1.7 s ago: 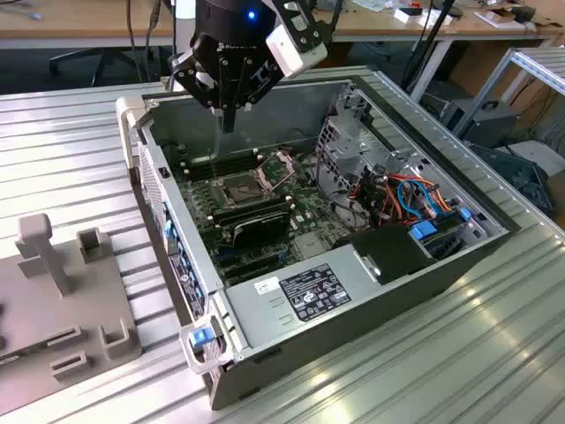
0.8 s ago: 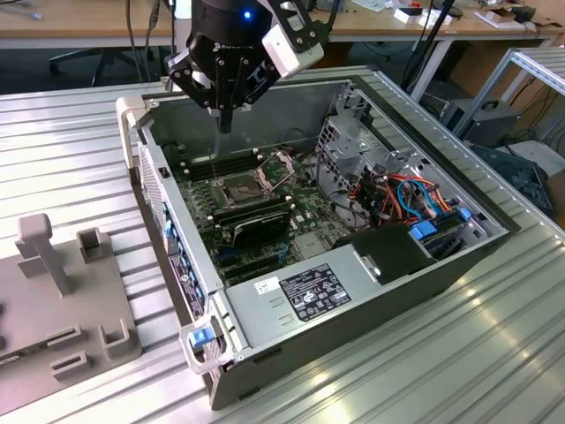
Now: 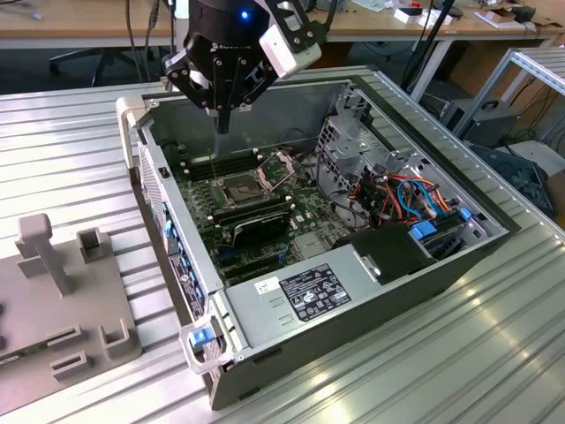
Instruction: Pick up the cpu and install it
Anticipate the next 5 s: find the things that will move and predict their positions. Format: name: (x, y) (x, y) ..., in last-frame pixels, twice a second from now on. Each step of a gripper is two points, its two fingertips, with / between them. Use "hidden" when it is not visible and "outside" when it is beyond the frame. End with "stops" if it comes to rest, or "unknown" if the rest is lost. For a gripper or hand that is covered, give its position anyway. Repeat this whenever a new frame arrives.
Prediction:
gripper: (221, 130)/(221, 130) (219, 131)/(219, 131) (217, 131)/(216, 131) (213, 132)/(212, 132) (209, 132)/(209, 132) (206, 133)/(205, 133) (203, 133)/(203, 133) stops

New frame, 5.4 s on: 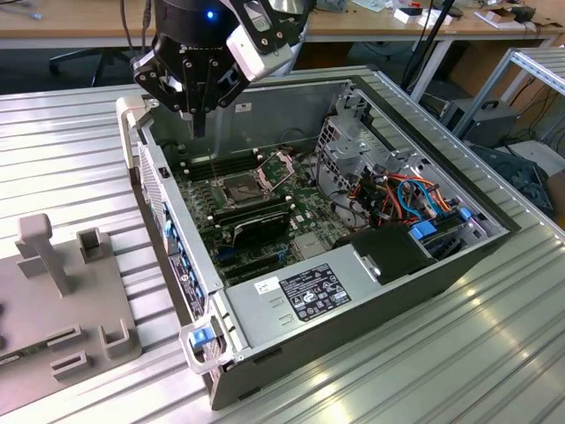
gripper: (197, 134)/(197, 134) (194, 135)/(193, 135) (193, 135)/(192, 135) (192, 135)/(192, 135) (191, 135)/(191, 135) (190, 136)/(189, 136) (188, 136)/(187, 136) (185, 137)/(184, 137) (183, 137)/(182, 137) (180, 137)/(179, 137) (177, 138)/(177, 138)

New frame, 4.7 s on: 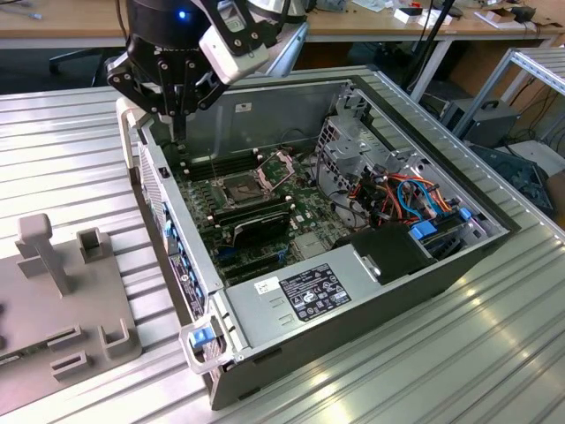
gripper: (179, 137)/(178, 137) (174, 138)/(174, 138) (174, 138)/(173, 138) (172, 139)/(171, 139) (171, 139)/(171, 139) (171, 139)/(171, 139) (169, 139)/(169, 139) (162, 140)/(161, 140) (155, 141)/(155, 141) (149, 143)/(148, 143) (143, 144)/(142, 144)

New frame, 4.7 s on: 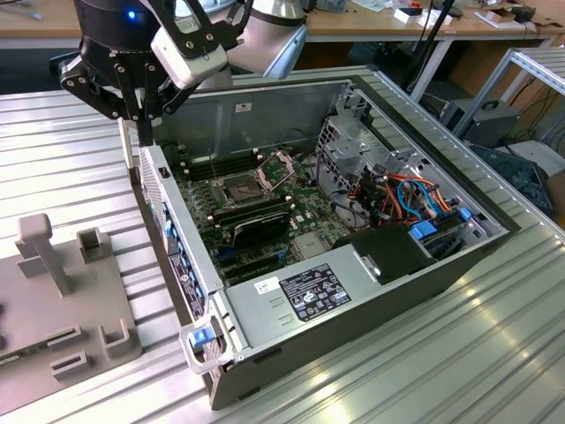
gripper: (147, 143)/(146, 143) (139, 144)/(139, 144) (132, 145)/(132, 145) (124, 147)/(124, 147) (113, 149)/(112, 149) (103, 151)/(102, 151) (96, 152)/(95, 152) (91, 153)/(90, 153) (84, 154)/(83, 154) (74, 156)/(74, 156) (64, 158)/(63, 158)

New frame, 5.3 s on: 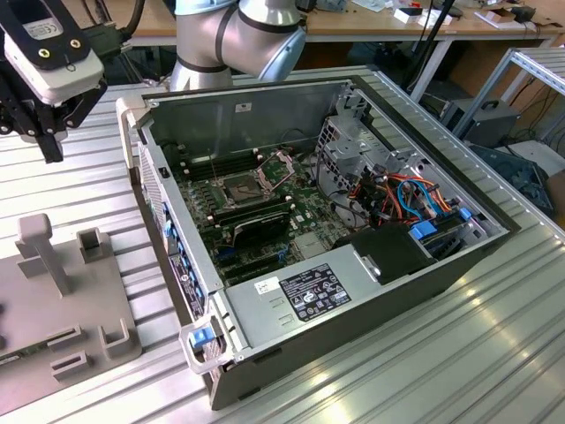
gripper: (58, 159)/(57, 159) (50, 160)/(50, 161) (43, 162)/(42, 162) (34, 164)/(33, 164) (23, 166)/(22, 166) (15, 168)/(14, 168) (5, 171)/(5, 171) outside outside outside outside

